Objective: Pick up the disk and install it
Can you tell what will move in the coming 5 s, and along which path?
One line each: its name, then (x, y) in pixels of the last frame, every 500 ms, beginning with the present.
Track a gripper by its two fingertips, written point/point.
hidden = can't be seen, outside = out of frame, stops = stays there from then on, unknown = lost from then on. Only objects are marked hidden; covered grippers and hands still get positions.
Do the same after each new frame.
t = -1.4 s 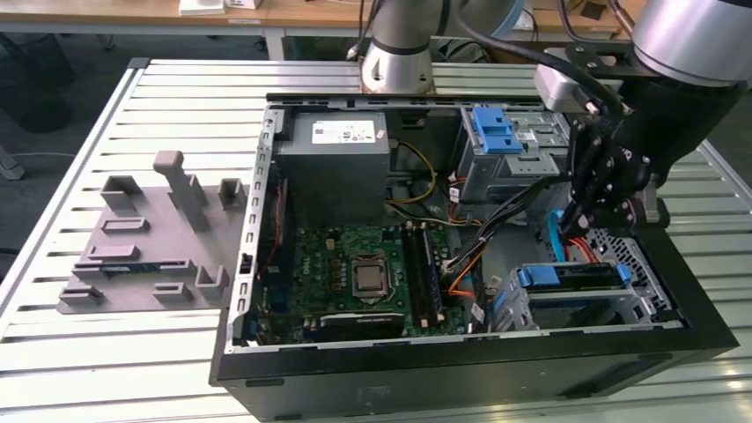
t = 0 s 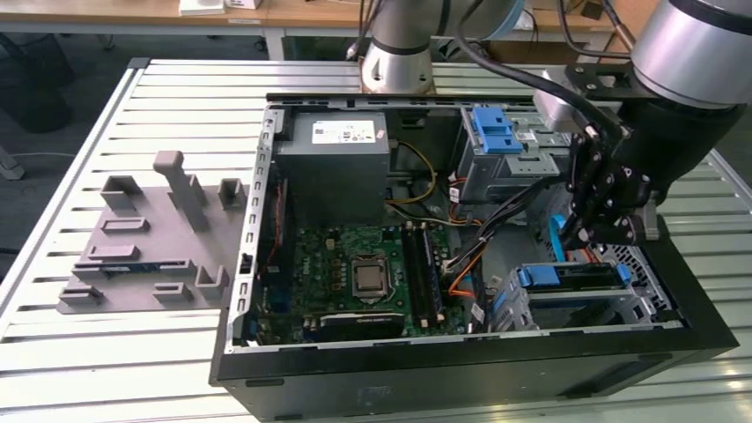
black robot gripper: (560, 241)/(565, 247) (562, 244)/(566, 250) (563, 248)/(568, 254) (564, 252)/(569, 258) (565, 256)/(570, 262) (566, 260)/(571, 266) (568, 264)/(572, 270) stops

